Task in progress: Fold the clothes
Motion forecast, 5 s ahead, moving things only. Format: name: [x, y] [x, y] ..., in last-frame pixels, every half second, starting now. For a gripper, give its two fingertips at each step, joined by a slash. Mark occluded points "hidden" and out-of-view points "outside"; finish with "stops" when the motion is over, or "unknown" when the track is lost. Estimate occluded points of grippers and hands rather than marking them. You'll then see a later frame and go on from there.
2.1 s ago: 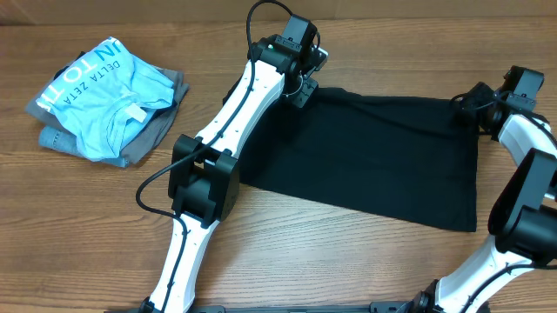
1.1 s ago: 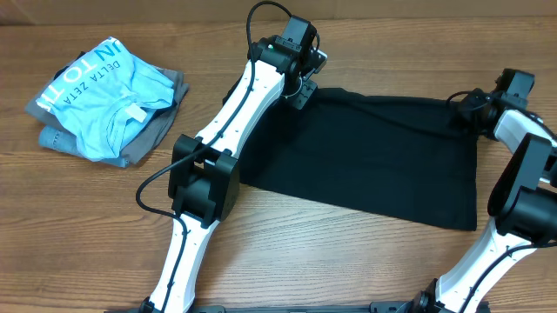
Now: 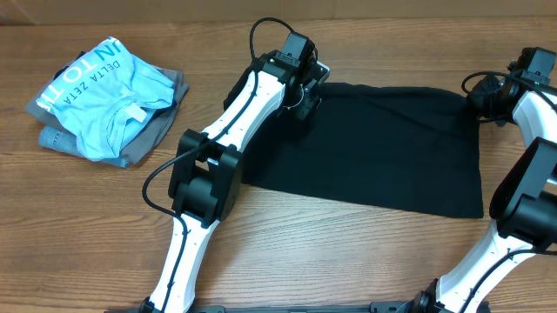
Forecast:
robot's left gripper: [296, 102]/[313, 113] [307, 109]/[314, 114] [303, 104]/[303, 104] [296, 101]/[309, 110] [301, 107]/[314, 115] [309, 111]/[309, 112] [306, 113]/[311, 117] [301, 109]/[301, 109] [286, 91]/[287, 91] [280, 100]/[280, 100] [296, 92]/[297, 93]

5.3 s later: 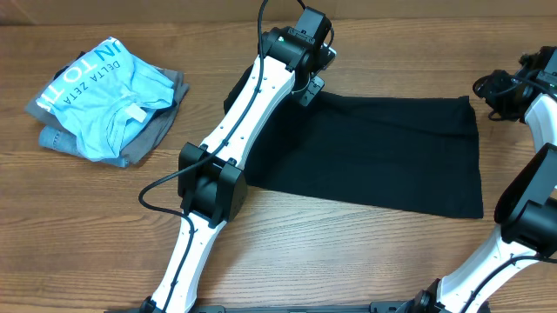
black t-shirt: [357, 144] [354, 149] [352, 153] [349, 155] [340, 155] stops
robot's left gripper: [299, 91]/[300, 92] [298, 98]/[298, 98] [284, 129]/[285, 129] [279, 147]/[285, 150] [247, 114]/[268, 119] [267, 122]/[282, 126] [270, 129]/[271, 129] [270, 132]/[270, 132] [242, 123]/[264, 125] [241, 116]/[263, 122] [249, 134]/[249, 134]
robot's right gripper: [478, 86]/[494, 98] [463, 102]/[463, 102] [479, 135]/[479, 135] [460, 177]/[470, 185] [450, 155]/[462, 168] [445, 139]/[457, 152] stops

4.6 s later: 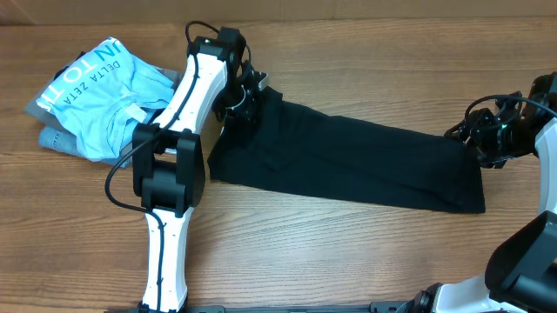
robot's left gripper: [247, 123]/[260, 126] [249, 130]/[249, 130] [248, 129]/[248, 129] [247, 161]/[247, 161] [214, 147]/[245, 147] [260, 122]/[279, 124] [273, 162]/[284, 166] [270, 164]/[283, 167] [250, 137]/[274, 141] [240, 125]/[267, 129] [251, 124]/[274, 129]
robot's right gripper: [444, 136]/[457, 150] [444, 136]/[457, 150] [445, 137]/[458, 152] [445, 138]/[460, 153] [447, 134]/[465, 152] [459, 147]/[477, 163] [469, 149]/[470, 149] [488, 112]/[514, 133] [454, 151]/[476, 172] [450, 179]/[451, 179] [468, 186]/[469, 188]

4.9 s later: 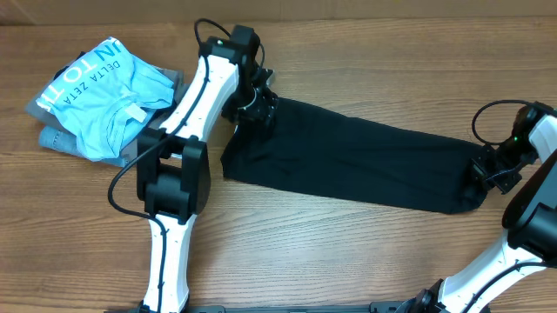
black t-shirt: [343, 155] [343, 155] [339, 153] [343, 150] [334, 147] [316, 146] [307, 145] [322, 145] [347, 146] [353, 145] [359, 143]
robot's left gripper: [247, 122]/[274, 126] [243, 129]/[251, 129] [222, 114]/[242, 114] [213, 95]/[234, 96] [208, 93]/[229, 94] [194, 76]/[221, 78] stops
robot's right gripper: [468, 187]/[469, 188] [467, 187]/[472, 192] [453, 171]/[469, 188] [452, 179]/[453, 180] [451, 142]/[452, 142] [345, 137]/[345, 137] [323, 145]/[324, 145] [383, 150]/[384, 151] [473, 147]/[474, 148] [388, 135]/[389, 136] [395, 135]/[397, 135]

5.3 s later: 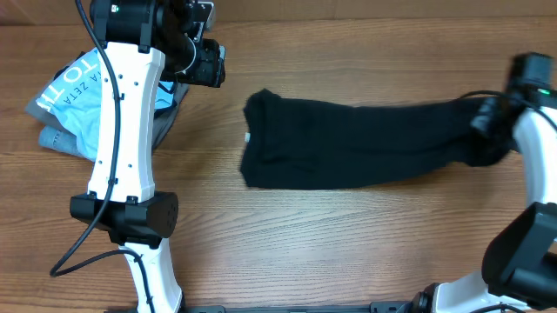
black t-shirt: [362, 142] [380, 143] [364, 143] [365, 144] [365, 145] [365, 145] [365, 145] [364, 146] [361, 147] [343, 155] [312, 161]
robot's left gripper: [194, 76]/[224, 78] [194, 76]/[224, 78] [194, 76]/[224, 78] [194, 76]/[224, 78] [194, 76]/[225, 78] [221, 101]/[253, 102] [258, 131]/[286, 132] [280, 142]/[308, 142] [288, 151]/[299, 152] [281, 167]/[281, 167] [214, 172]/[224, 172]
robot's right gripper: [495, 135]/[496, 135] [499, 132]/[500, 133] [409, 122]/[411, 122] [400, 143]/[401, 143] [377, 141]/[388, 141] [428, 138]/[447, 149] [426, 163]/[430, 166] [425, 165]/[429, 168] [425, 168]/[429, 171] [422, 175]/[426, 178] [409, 181]/[414, 184]

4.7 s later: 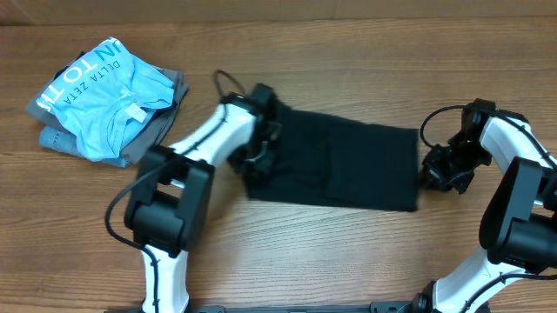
black t-shirt: [331, 160] [300, 162] [294, 163] [296, 163] [273, 159] [261, 139] [277, 152] [277, 152] [277, 152] [277, 152] [282, 156]
robot's left gripper: [254, 174]/[254, 174] [201, 155]/[236, 155] [208, 158]/[241, 155] [237, 154]/[257, 152] [237, 170]/[237, 170] [255, 115]/[259, 115] [283, 160]/[307, 169] [226, 116]/[256, 119] [223, 126]/[251, 129] [236, 149]/[258, 152] [240, 189]/[259, 191]
robot's right gripper: [420, 186]/[424, 189] [396, 165]/[401, 167] [367, 168]/[370, 170] [365, 172]/[367, 174] [368, 174]/[368, 174] [382, 171]/[382, 171] [382, 172]/[382, 172] [352, 164]/[354, 166] [309, 123]/[317, 132] [302, 134]/[303, 136] [339, 135]/[342, 139]

